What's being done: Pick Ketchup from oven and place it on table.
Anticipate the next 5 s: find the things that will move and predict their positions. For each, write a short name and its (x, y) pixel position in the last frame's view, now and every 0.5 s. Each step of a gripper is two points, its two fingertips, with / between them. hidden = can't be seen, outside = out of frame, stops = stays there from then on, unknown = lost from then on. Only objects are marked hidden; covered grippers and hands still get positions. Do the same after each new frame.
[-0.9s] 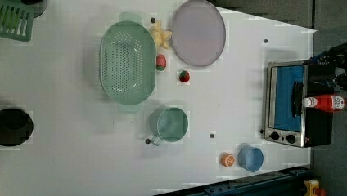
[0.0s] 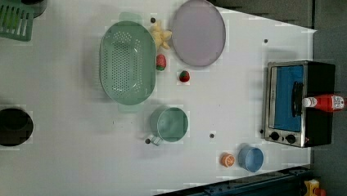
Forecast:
red ketchup bottle: (325, 103) (325, 103) (325, 103) (326, 102) (329, 102) (330, 97) (326, 91) (277, 87) (244, 98) (233, 101) (225, 101)
black robot gripper: outside outside (336, 91)/(339, 114) (333, 88)/(334, 112) (333, 90)/(333, 111) (332, 87)/(334, 106) (328, 82)/(331, 99) (277, 77)/(285, 93) (243, 86)/(253, 102) (232, 91)/(241, 107) (228, 85)/(237, 103)

